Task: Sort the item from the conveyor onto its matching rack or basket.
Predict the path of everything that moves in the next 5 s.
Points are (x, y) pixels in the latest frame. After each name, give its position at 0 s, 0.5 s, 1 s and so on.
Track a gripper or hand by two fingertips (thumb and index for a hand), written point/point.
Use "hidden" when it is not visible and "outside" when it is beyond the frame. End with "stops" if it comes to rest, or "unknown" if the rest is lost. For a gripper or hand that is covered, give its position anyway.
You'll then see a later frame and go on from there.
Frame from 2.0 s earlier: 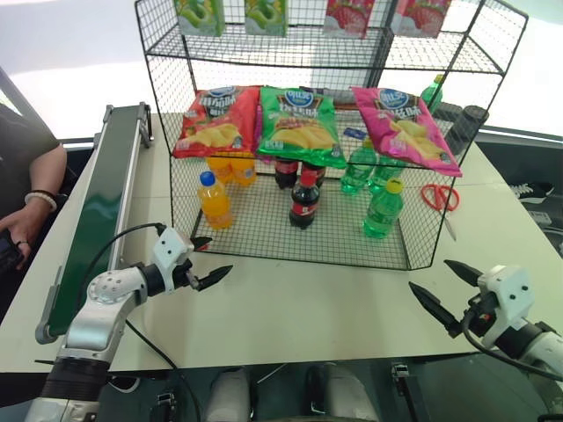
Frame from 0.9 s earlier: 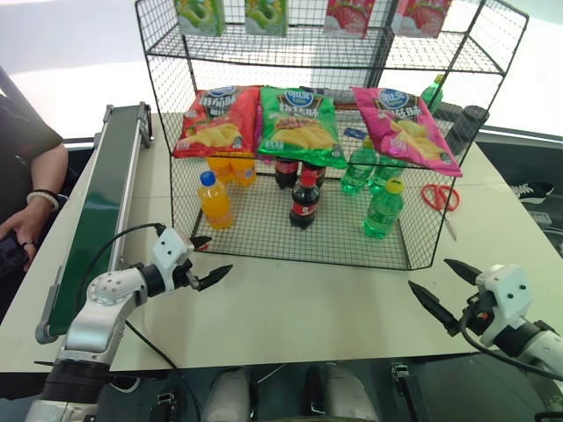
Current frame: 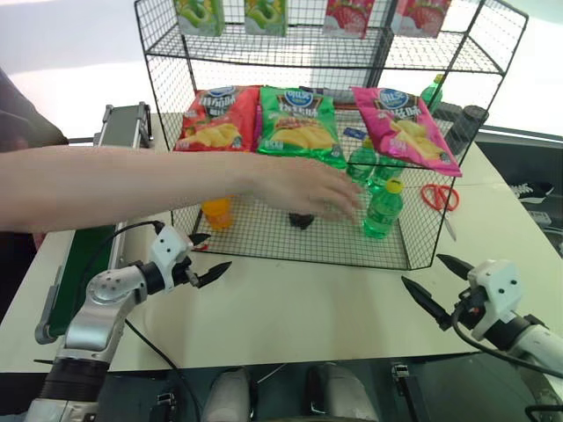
green soda bottle with yellow cap: (383, 210) (382, 210) (277, 178) (138, 119) (121, 109) (104, 98) (101, 108) (97, 118) (92, 129) (86, 145) (81, 160)
left gripper: (211, 235)/(232, 261) (213, 231)/(234, 258) (213, 233)/(234, 259) (202, 231)/(225, 256) (174, 223)/(202, 244) (146, 215)/(179, 231) (104, 214)/(144, 219) (82, 221)/(124, 219) (68, 225)/(111, 218) (64, 226)/(108, 219) (61, 228)/(105, 220)
right gripper: (401, 276)/(436, 254) (402, 275)/(437, 255) (401, 273)/(436, 252) (399, 271)/(433, 250) (392, 265)/(426, 243) (385, 259)/(418, 236) (359, 262)/(388, 235) (331, 269)/(357, 238) (315, 277)/(339, 244) stops
hand on the left: outside outside outside (29, 231)/(36, 251) (26, 233)/(31, 254) (22, 236)/(26, 256) (19, 233)/(25, 252) (17, 230)/(25, 247) (3, 231)/(11, 246) (0, 222)/(4, 253) (0, 220)/(4, 251)
hand on the right: (334, 217)/(360, 220) (386, 219)/(406, 209) (253, 164)/(273, 149) (90, 84)/(114, 65) (87, 85)/(105, 71) (84, 85)/(97, 76) outside outside outside outside outside

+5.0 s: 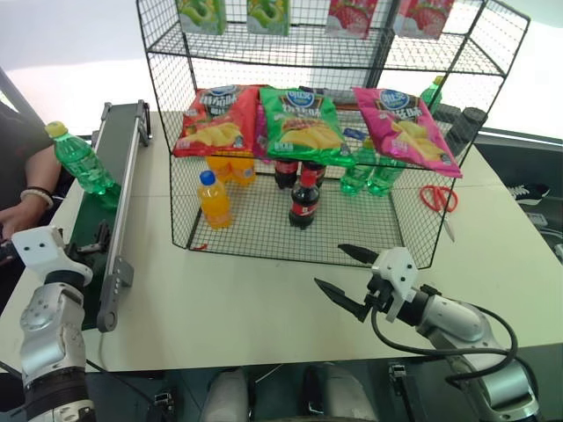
green soda bottle with yellow cap: (81, 160) (74, 178) (67, 197) (55, 221) (49, 226) (173, 208) (286, 249) (306, 254) (319, 244) (348, 227) (363, 219)
left gripper: (61, 228)/(105, 220) (52, 230)/(97, 222) (47, 238)/(92, 229) (48, 237)/(94, 229) (48, 232)/(90, 224) (167, 215)/(208, 224) (295, 245)/(302, 279) (313, 247)/(317, 287) (306, 241)/(314, 283) (285, 238)/(296, 277) (279, 236)/(293, 275)
right gripper: (314, 278)/(337, 245) (312, 278)/(336, 246) (306, 283)/(328, 250) (304, 287)/(326, 252) (304, 287)/(326, 252) (305, 278)/(327, 244) (289, 273)/(311, 236) (289, 270)/(314, 237) (297, 254)/(326, 228) (326, 231)/(361, 217) (342, 221)/(380, 214)
hand on the left: (0, 220)/(4, 251) (0, 220)/(4, 251) (0, 220)/(4, 247) (0, 219)/(4, 245) (0, 218)/(4, 248) (0, 220)/(2, 259) stops

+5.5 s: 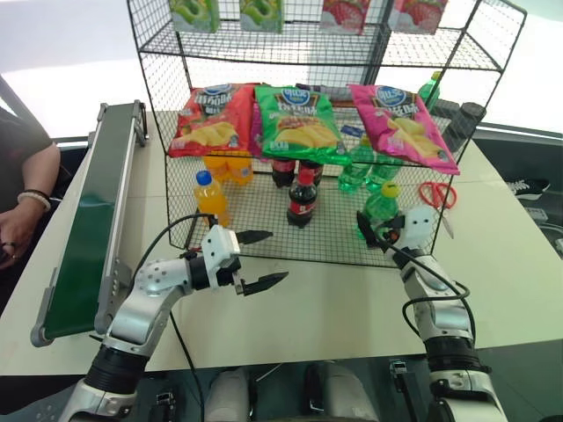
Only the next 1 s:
left gripper: (274, 234)/(289, 273) (268, 238)/(283, 276) (236, 222)/(252, 254)
right gripper: (357, 211)/(398, 211) (369, 241)/(406, 229) (411, 284)/(448, 261)

